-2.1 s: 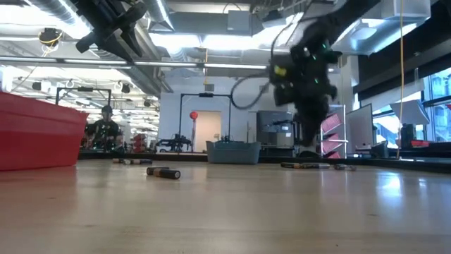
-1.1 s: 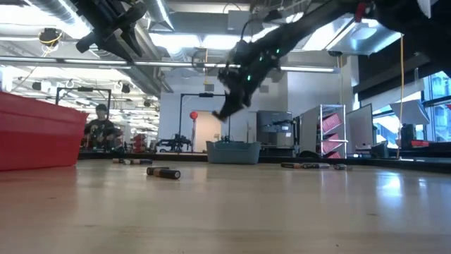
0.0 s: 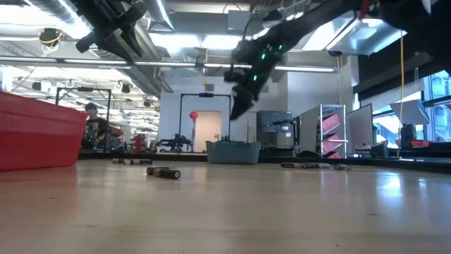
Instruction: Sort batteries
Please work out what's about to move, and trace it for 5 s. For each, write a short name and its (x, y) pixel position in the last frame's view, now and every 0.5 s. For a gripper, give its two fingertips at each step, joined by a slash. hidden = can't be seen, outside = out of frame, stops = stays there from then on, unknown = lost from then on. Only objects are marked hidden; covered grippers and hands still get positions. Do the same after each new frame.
black and copper battery: (120, 161) (120, 161) (121, 161) (123, 161) (128, 161) (149, 159) (158, 159) (157, 159) (156, 159) (153, 159) (149, 159)
robot's left gripper: (133, 61)/(141, 57) (131, 63)/(139, 59) (131, 100)/(140, 97) (111, 147)/(124, 148) (125, 162)/(131, 163) (128, 162)/(128, 162) (154, 133)/(158, 133) (150, 146)/(160, 144) (155, 147)/(165, 144) (155, 156)/(161, 155) (160, 140)/(164, 139)
robot's right gripper: (231, 118)/(234, 118) (224, 85)/(227, 87) (202, 64)/(205, 68) (203, 66)/(205, 71) (202, 65)/(205, 71) (204, 66)/(207, 71) (216, 64)/(219, 68) (231, 78)/(233, 83) (225, 74)/(228, 78) stops

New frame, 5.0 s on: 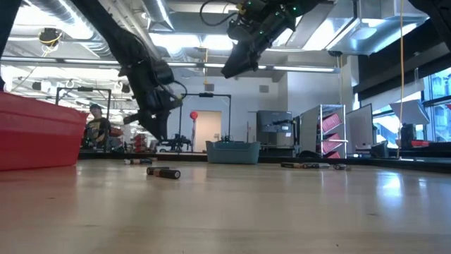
black and copper battery: (149, 159) (141, 159) (139, 159) (139, 159) (137, 159) (135, 159) (135, 159) (136, 159) (135, 159) (132, 159) (134, 150)
robot's left gripper: (160, 140)/(164, 139) (151, 143)/(152, 145) (142, 158)/(138, 161) (137, 161)/(137, 161) (147, 137)/(147, 137) (167, 88)/(167, 88) (131, 119)/(135, 118) (117, 136)/(129, 134) (134, 147)/(134, 148) (136, 158)/(133, 160) (133, 160)/(133, 160)
robot's right gripper: (223, 73)/(226, 77) (221, 71)/(224, 75) (220, 70)/(223, 74) (226, 73)/(229, 77) (248, 60)/(251, 63) (241, 73)/(244, 79) (220, 58)/(224, 65) (213, 47)/(218, 58) (203, 32)/(208, 46) (213, 49)/(219, 59) (240, 44)/(246, 54)

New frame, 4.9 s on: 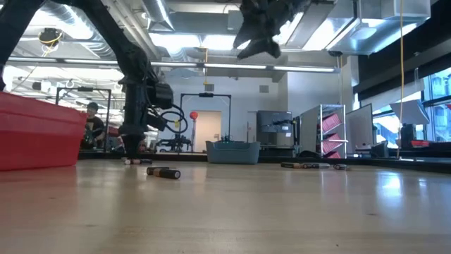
black and copper battery: (130, 159) (154, 111) (201, 23) (225, 7) (243, 9) (266, 16) hidden hidden hidden hidden hidden
robot's left gripper: (133, 162)/(133, 162) (158, 112)/(158, 112) (204, 15)/(204, 14) outside outside (213, 20)/(213, 6) (213, 26)/(213, 14) (212, 29)/(213, 18) stops
robot's right gripper: (234, 48)/(240, 58) (232, 44)/(237, 54) (213, 29)/(218, 42) outside/(207, 10) (217, 6)/(217, 9) (319, 21)/(319, 24) outside outside outside outside (340, 18)/(344, 26)

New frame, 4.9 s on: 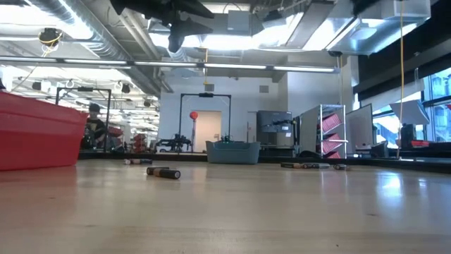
black and silver battery: (322, 167) (322, 167) (322, 167) (322, 167) (322, 167) (325, 167) (296, 119) (261, 64) (248, 36) (237, 12) (236, 11)
black and copper battery: (342, 167) (342, 167) (342, 167) (342, 167) (342, 167) (342, 167) (355, 168) (365, 168) stops
robot's left gripper: (211, 30)/(213, 18) (212, 33)/(214, 21) (209, 42)/(213, 31) (203, 50)/(208, 41) (202, 51)/(208, 42) (202, 51)/(207, 42) (202, 51)/(208, 41) (214, 24)/(218, 14) (228, 12)/outside (235, 17)/(238, 1) (236, 14)/(239, 3)
robot's right gripper: (350, 6)/(353, 17) (331, 75)/(333, 80) (313, 139)/(310, 137) (322, 162)/(318, 160) (323, 161)/(320, 159) (325, 172)/(322, 171) (333, 149)/(332, 149) (257, 61)/(257, 62) (241, 23)/(241, 25) (237, 11)/(237, 12) (237, 11)/(236, 13)

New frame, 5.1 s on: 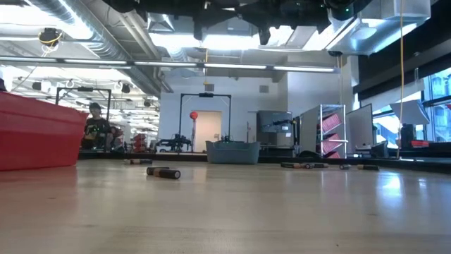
black and silver battery: (236, 11) (235, 7) hidden (125, 40) (59, 68) hidden hidden hidden hidden hidden hidden
dark battery: (345, 167) (347, 167) (345, 167) (345, 167) (345, 167) (345, 167) (345, 167) (345, 167) (345, 167) (355, 167) (359, 167)
robot's left gripper: (236, 12)/(238, 4) (238, 1)/outside outside (125, 53)/(126, 52) (44, 80)/(46, 80) (13, 109)/(18, 110) (13, 104)/(30, 103) (167, 44)/(171, 38) (185, 63)/(189, 59) (179, 71)/(183, 68) (168, 72)/(172, 70)
robot's right gripper: (237, 11)/(236, 13) (237, 9)/(236, 12) (241, 15)/(241, 29) (241, 20)/(242, 33) (241, 25)/(242, 37) (241, 27)/(243, 39) (242, 27)/(243, 39) (262, 39)/(261, 52) (373, 109)/(383, 120) (432, 145)/(447, 152) outside

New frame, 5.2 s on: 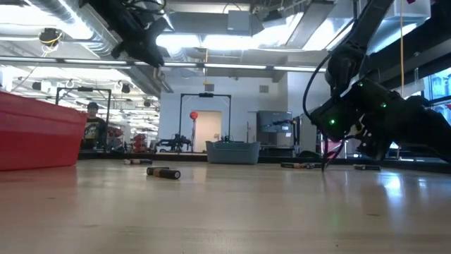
black and copper battery: hidden hidden (443, 176) (443, 176) (420, 175) (336, 169) (346, 169) stops
robot's left gripper: (160, 66)/(164, 64) (145, 63)/(149, 62) (141, 65)/(145, 64) (145, 64)/(149, 63) (148, 63)/(152, 61) (149, 61)/(153, 59) (153, 59)/(156, 57) (155, 61)/(158, 59) (150, 74)/(153, 71) (163, 59)/(165, 58) (160, 82)/(162, 82)
robot's right gripper: outside (449, 168)/(450, 172) (446, 159)/(434, 169) outside/(438, 188) (433, 186)/(431, 186) (296, 144)/(296, 144) (287, 27)/(287, 27) outside outside outside (402, 111)/(402, 111)

